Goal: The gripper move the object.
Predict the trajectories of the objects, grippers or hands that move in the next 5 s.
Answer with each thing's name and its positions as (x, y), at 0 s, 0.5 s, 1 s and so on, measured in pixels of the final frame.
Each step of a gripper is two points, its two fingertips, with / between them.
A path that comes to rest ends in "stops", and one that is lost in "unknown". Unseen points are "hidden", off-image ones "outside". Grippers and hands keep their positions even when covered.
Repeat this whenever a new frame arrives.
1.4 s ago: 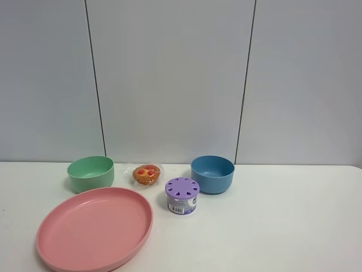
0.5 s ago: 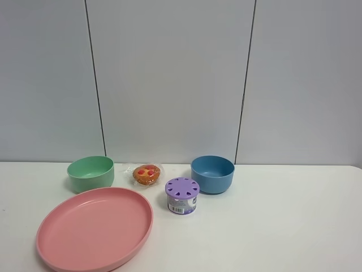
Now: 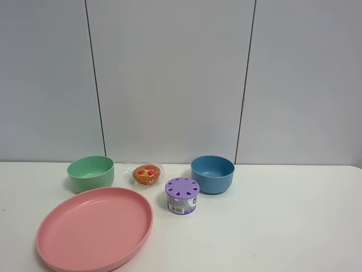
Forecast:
black robot gripper: outside outside (202, 60)/(242, 54) (187, 88)/(225, 80) (162, 135)/(197, 122) (149, 175)/(183, 157) (154, 191)/(188, 169) (160, 198)/(193, 174) (164, 203)/(196, 179) (164, 205)/(195, 182) (164, 209)/(194, 185)

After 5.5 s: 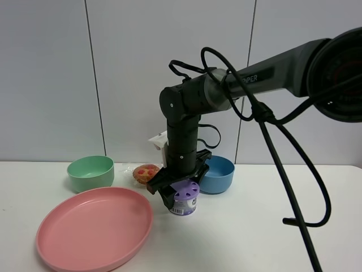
purple-lidded air freshener jar: (183, 197) (178, 154) (147, 176) (116, 198) (103, 210) (99, 217) stops
black robot gripper: (170, 208)/(193, 189) (163, 164)/(188, 147) (133, 188)/(157, 168) (104, 213)/(126, 190) (93, 226)/(112, 202) (93, 232)/(108, 207) outside outside outside outside outside

